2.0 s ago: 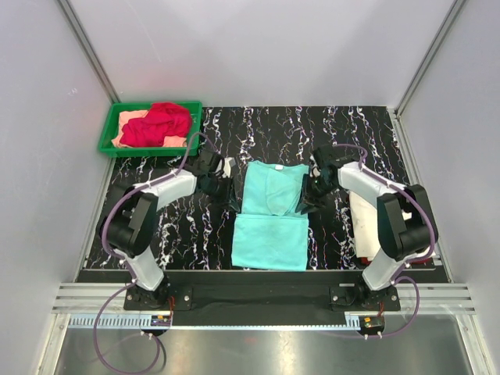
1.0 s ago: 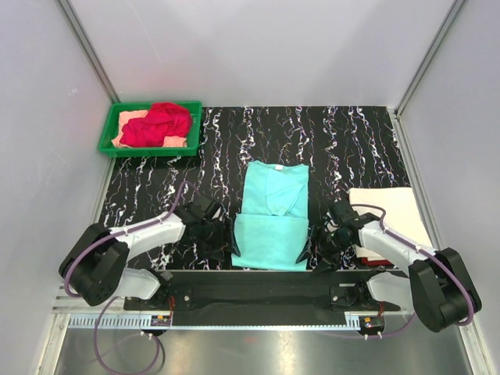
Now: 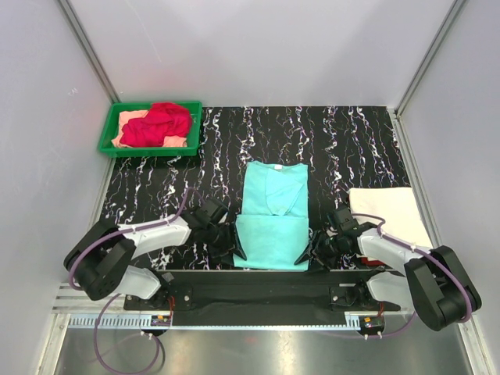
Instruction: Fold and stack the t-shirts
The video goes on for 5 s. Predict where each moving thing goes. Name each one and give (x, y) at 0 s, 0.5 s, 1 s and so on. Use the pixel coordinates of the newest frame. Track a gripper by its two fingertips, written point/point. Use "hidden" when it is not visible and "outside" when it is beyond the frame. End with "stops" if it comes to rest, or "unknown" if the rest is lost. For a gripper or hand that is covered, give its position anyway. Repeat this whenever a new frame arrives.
turquoise t-shirt: (273, 217) (273, 217) (273, 217) (272, 220) (269, 228) (270, 219) (274, 193) (279, 177) (279, 178) (275, 186) (254, 214)
robot's left gripper: (234, 263)/(245, 258) (236, 263)/(243, 260) (235, 263)/(246, 259) (237, 262)/(237, 262) (225, 273)/(225, 273) (243, 225)/(243, 225) (253, 178)/(253, 178) (239, 137)/(249, 130) (245, 200)/(256, 198) (230, 214)/(243, 211) (217, 217)/(234, 210)
robot's right gripper: (296, 263)/(304, 271) (298, 264)/(304, 270) (300, 262)/(307, 268) (300, 264)/(300, 264) (297, 274)/(297, 274) (290, 253)/(290, 253) (288, 207)/(288, 207) (314, 143)/(319, 157) (289, 139)/(295, 146) (296, 162)/(302, 167) (259, 211)/(270, 221)

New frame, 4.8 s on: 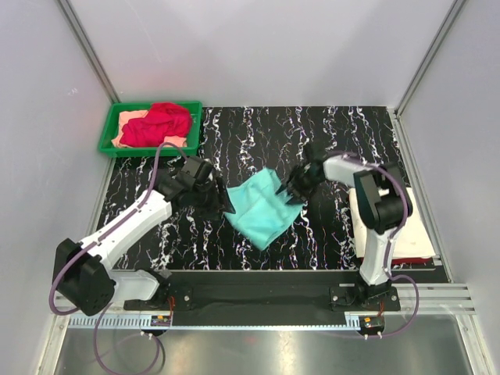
turquoise t-shirt: (262, 208) (237, 227) (227, 235) (228, 234) (229, 234) (232, 232) (237, 229) (241, 227) stops
robot's left gripper: (218, 217)/(234, 211) (217, 216)/(236, 211) (216, 215)/(234, 214) (219, 218)/(227, 218) (224, 214)/(224, 214) (236, 200)/(236, 200) (248, 203)/(248, 203) (256, 206)/(256, 206) (249, 191)/(266, 191) (248, 195)/(261, 196) (250, 196)/(258, 197)
robot's right gripper: (277, 194)/(286, 203) (263, 203)/(276, 211) (270, 222)/(283, 226) (251, 211)/(256, 213) (246, 209)/(246, 209) (247, 210)/(247, 210) (247, 207)/(247, 207) (260, 204)/(260, 204) (273, 207)/(282, 212) (263, 237)/(270, 240) (260, 240)/(265, 242)

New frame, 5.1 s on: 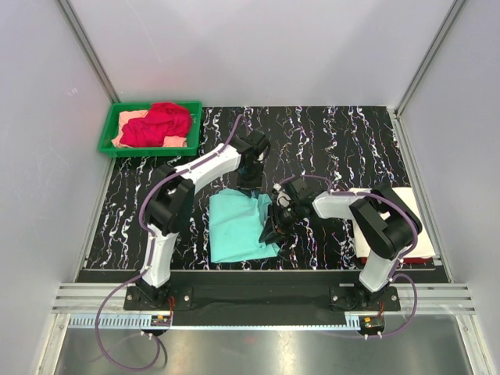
turquoise t-shirt: (241, 227) (243, 228) (246, 234) (250, 238) (250, 232) (249, 216) stops
robot's left gripper: (251, 196)/(257, 197) (254, 197)/(254, 197) (262, 197)/(262, 197) (253, 190)/(267, 192) (214, 198)/(231, 199) (210, 202)/(231, 203) (212, 198)/(223, 197) (223, 217)/(226, 216) (211, 214)/(223, 212) (205, 205)/(225, 202) (213, 217)/(232, 216)
robot's right gripper: (260, 241)/(264, 243) (263, 243)/(263, 243) (276, 262)/(276, 262) (280, 263)/(287, 266) (279, 261)/(287, 263) (287, 207)/(294, 207) (280, 210)/(288, 213) (246, 222)/(247, 222) (249, 227)/(250, 227) (257, 219)/(267, 223) (271, 226)/(282, 231)

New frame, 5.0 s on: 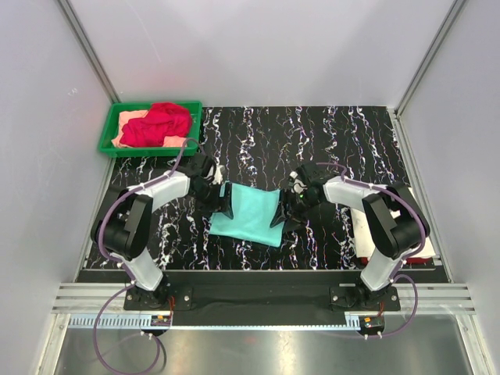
turquoise t-shirt: (249, 215) (254, 216) (254, 215) (254, 215) (254, 215) (254, 215) (253, 214) (252, 213) (252, 212) (249, 211) (238, 211)
robot's left gripper: (214, 217)/(232, 216) (226, 224)/(226, 224) (219, 217)/(231, 216) (213, 180)/(231, 178) (223, 182)/(232, 181) (224, 184)/(238, 182) (228, 183)/(228, 183) (221, 187)/(222, 187) (205, 178)/(227, 175) (230, 242)/(247, 237) (226, 253)/(243, 240)
robot's right gripper: (272, 226)/(282, 231) (281, 223)/(291, 228) (285, 208)/(296, 215) (284, 188)/(293, 192) (286, 194)/(292, 197) (286, 191)/(290, 192) (288, 191)/(288, 191) (286, 186)/(286, 187) (290, 197)/(300, 201) (288, 230)/(289, 230) (264, 236)/(270, 241)

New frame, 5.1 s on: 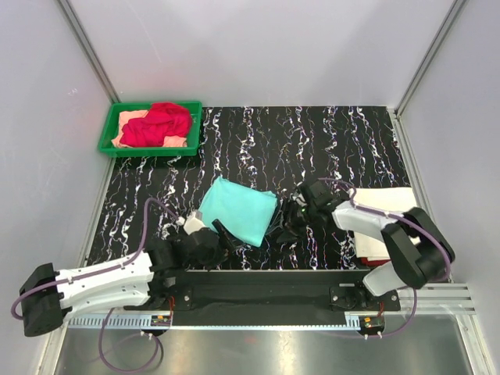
turquoise t-shirt: (237, 211) (236, 211) (236, 211) (236, 211) (236, 211) (235, 211) (235, 213) (237, 210) (238, 208) (238, 208) (246, 206)
robot's left gripper: (226, 256)/(242, 243) (240, 263)/(254, 248) (230, 256)/(243, 241) (233, 254)/(244, 239) (237, 252)/(246, 239) (243, 244)/(248, 231) (250, 238)/(252, 230) (249, 227)/(249, 225) (248, 221)/(248, 218) (248, 222)/(248, 220) (247, 228)/(249, 219)
robot's right gripper: (268, 233)/(278, 240) (285, 226)/(294, 233) (259, 239)/(271, 247) (259, 237)/(260, 238) (257, 235)/(257, 235) (256, 236)/(256, 236) (255, 237)/(258, 239) (264, 222)/(280, 236) (258, 213)/(271, 228) (262, 206)/(268, 216) (268, 207)/(268, 207)

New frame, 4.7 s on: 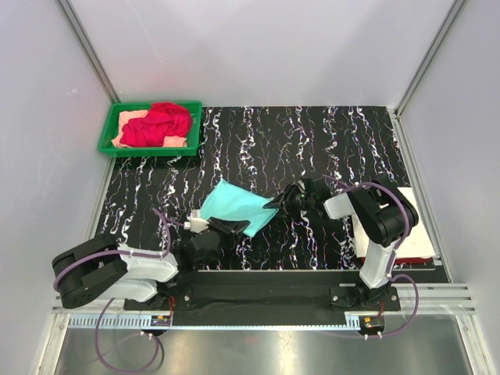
turquoise t-shirt: (238, 208) (254, 205) (288, 196) (324, 191) (351, 180) (373, 169) (378, 177) (378, 188) (379, 195) (381, 203) (382, 211)
robot's left gripper: (247, 223)/(248, 221) (244, 232)/(251, 216) (235, 222)/(251, 214) (227, 221)/(244, 216) (227, 225)/(242, 220) (228, 227)/(243, 222) (229, 229)/(243, 223) stops
robot's right gripper: (265, 207)/(269, 213) (277, 198)/(277, 198) (316, 182)/(316, 182) (350, 171)/(350, 171) (379, 153)/(379, 153) (391, 151)/(391, 151) (399, 159)/(399, 159) (407, 178)/(407, 178) (416, 192)/(416, 192) (418, 203)/(418, 203) (412, 223)/(412, 223)

